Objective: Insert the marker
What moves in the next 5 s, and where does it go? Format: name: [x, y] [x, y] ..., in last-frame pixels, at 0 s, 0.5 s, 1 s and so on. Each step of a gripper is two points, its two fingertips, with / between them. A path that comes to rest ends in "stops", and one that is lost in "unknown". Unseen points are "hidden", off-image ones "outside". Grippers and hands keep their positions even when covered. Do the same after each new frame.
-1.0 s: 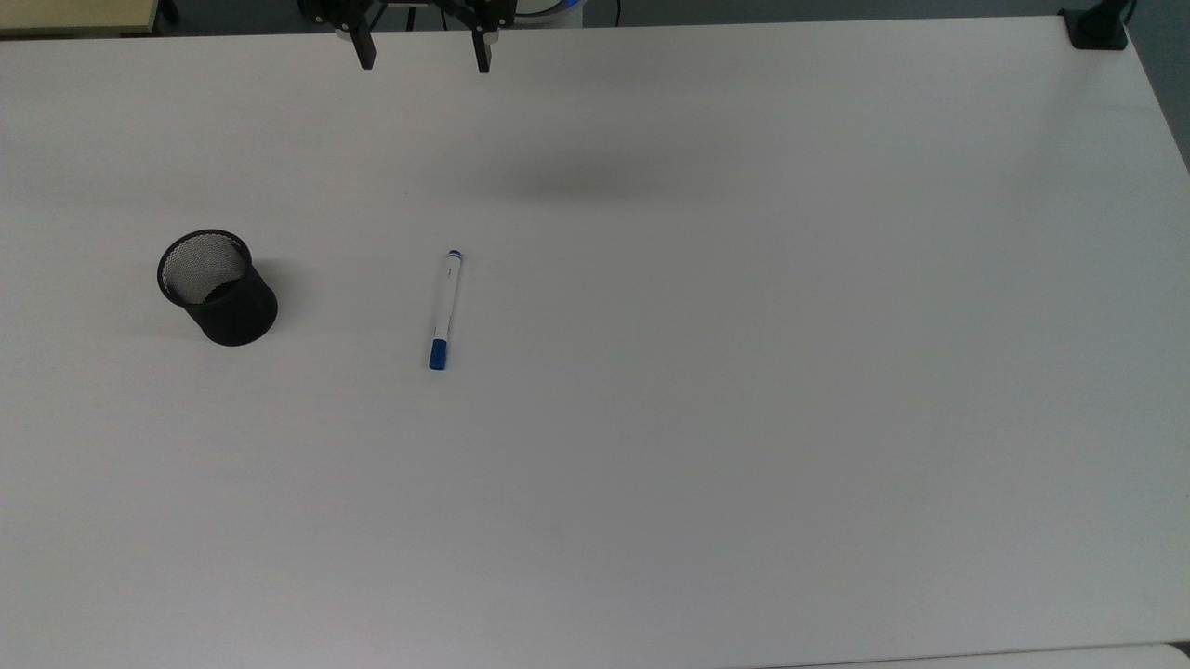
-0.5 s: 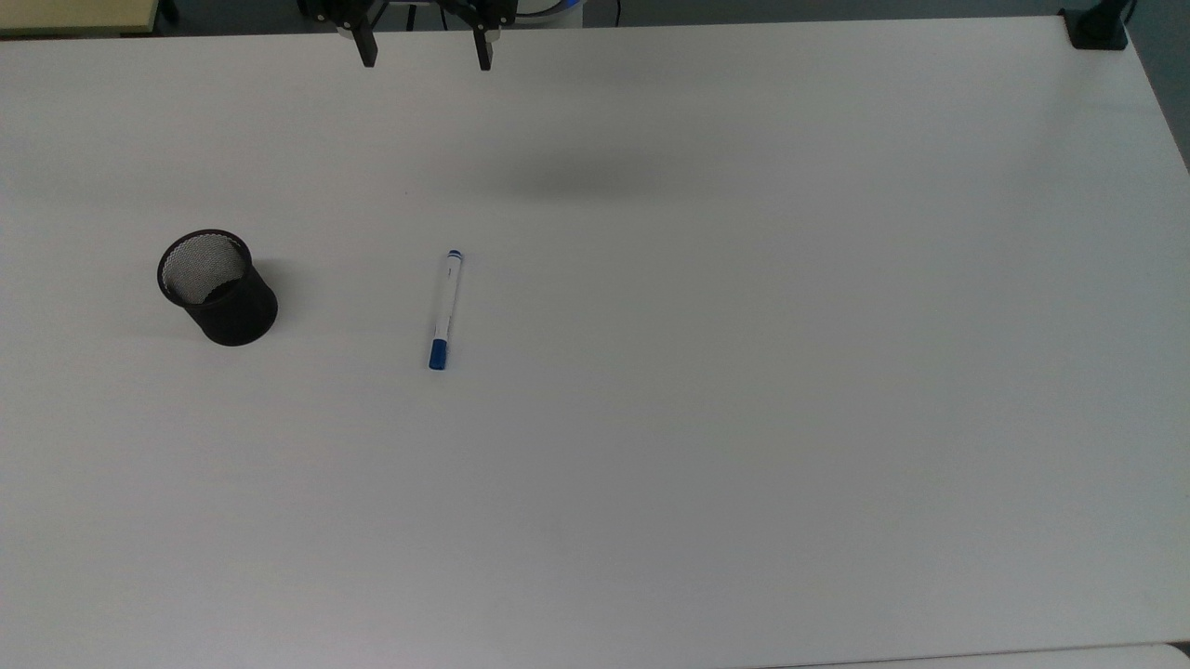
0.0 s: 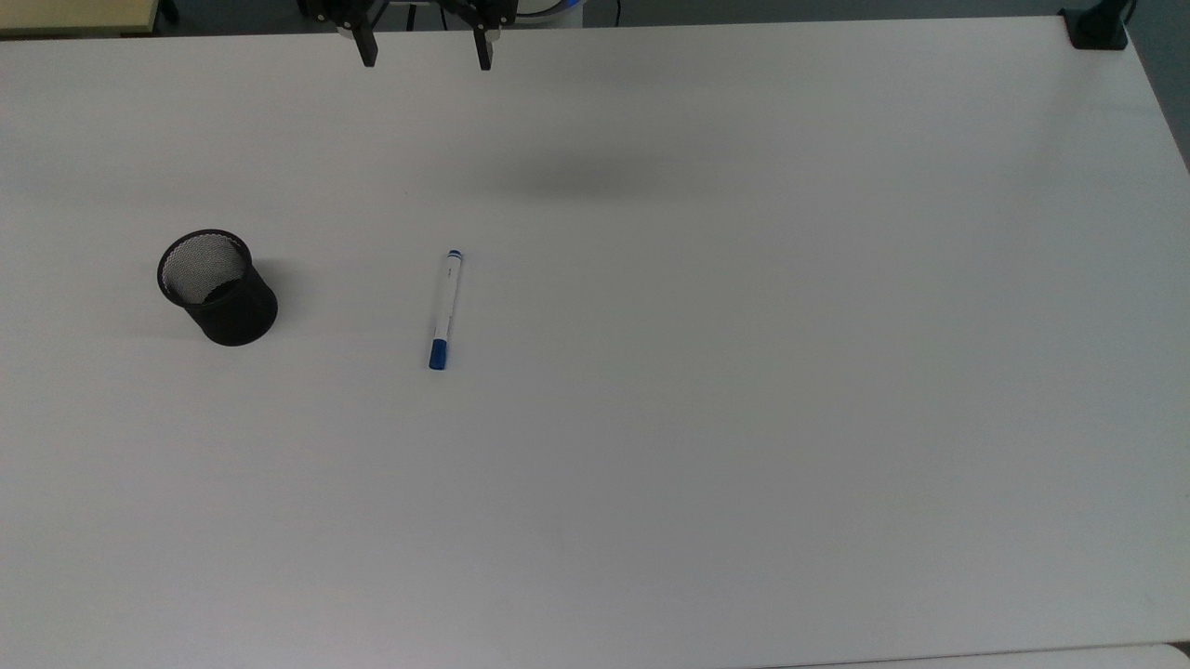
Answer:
white marker with blue cap: [446, 310] [446, 310] [446, 310] [446, 310] [446, 310] [445, 310] [399, 300] [292, 261] [191, 249] [162, 278] [188, 293]
gripper: [375, 60]/[481, 63] [361, 68]/[467, 64] [342, 156]/[439, 151] [354, 228]/[441, 230] [390, 299]/[460, 304] [414, 329]/[456, 332] [417, 334]/[431, 335] [273, 265]/[289, 269] [155, 257]/[172, 262] [131, 297]/[147, 302] [145, 304]/[171, 312]

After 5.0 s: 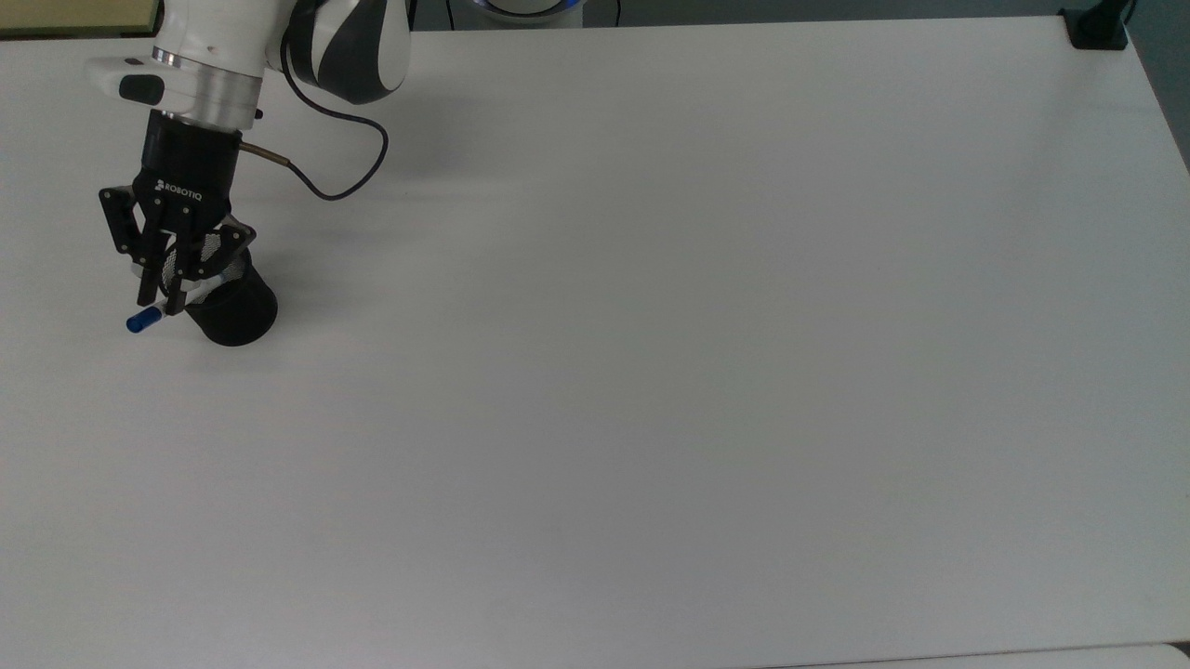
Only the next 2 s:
gripper: [147, 305]/[171, 313] [97, 262]/[192, 293] [107, 189]/[208, 218] [219, 97]/[323, 111] [356, 41]/[458, 55]

